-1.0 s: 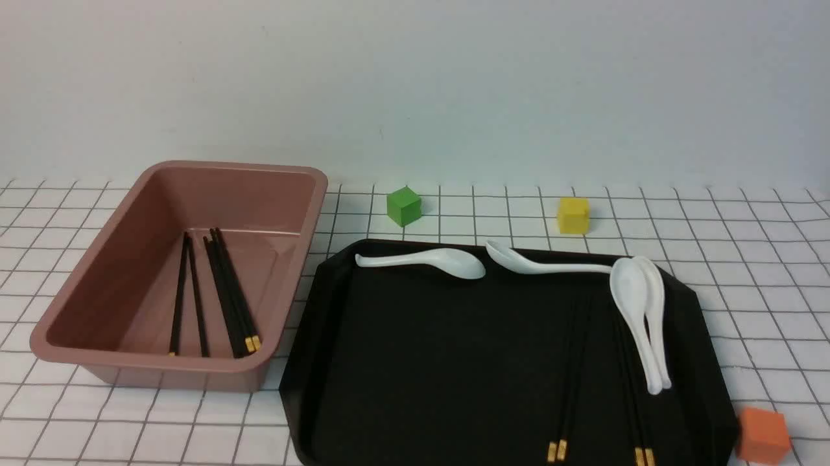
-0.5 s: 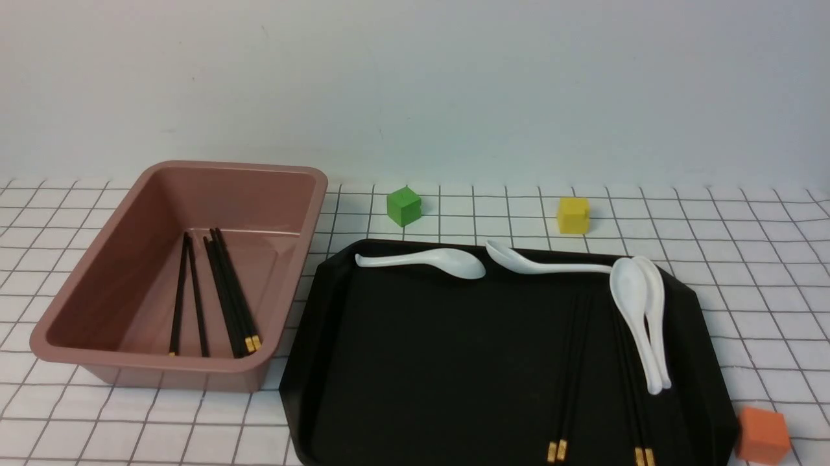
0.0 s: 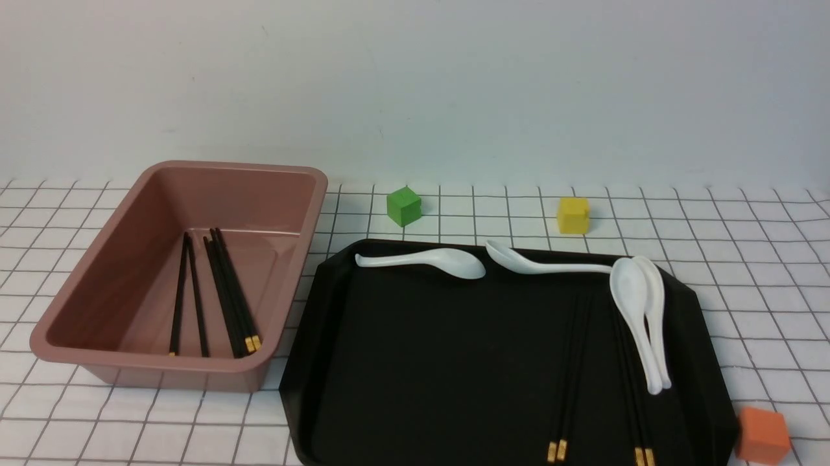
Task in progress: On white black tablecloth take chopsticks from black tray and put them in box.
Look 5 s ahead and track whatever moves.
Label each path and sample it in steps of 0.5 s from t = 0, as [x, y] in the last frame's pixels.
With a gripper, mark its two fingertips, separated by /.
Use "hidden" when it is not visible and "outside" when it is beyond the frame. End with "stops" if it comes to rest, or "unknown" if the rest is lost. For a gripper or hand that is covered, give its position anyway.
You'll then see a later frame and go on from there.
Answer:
pair of black gold-tipped chopsticks: [571, 373] [571, 373] [571, 373] [571, 373] [571, 373] [571, 373] [577, 375] [584, 378] [427, 306] [271, 235] [205, 274]
robot's right gripper: outside outside outside outside [679, 448]/[684, 447] [575, 384]/[606, 387] [550, 432]/[591, 438] [569, 439]/[585, 441] [524, 341]/[541, 343] [209, 260]/[226, 260] [216, 282]/[243, 281]

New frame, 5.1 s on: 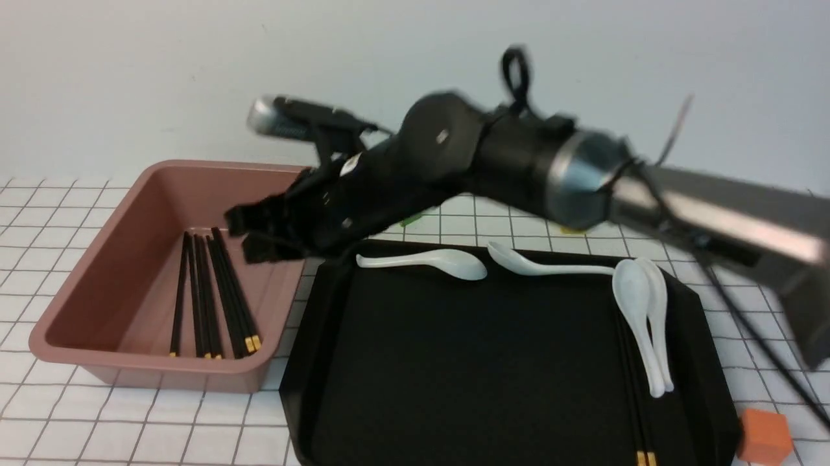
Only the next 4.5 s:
robot's right gripper: [252, 249]/[270, 249] [597, 76]/[597, 76] [803, 350]/[803, 350] [798, 381]/[799, 380] [798, 381]/[801, 379] outside outside outside stops

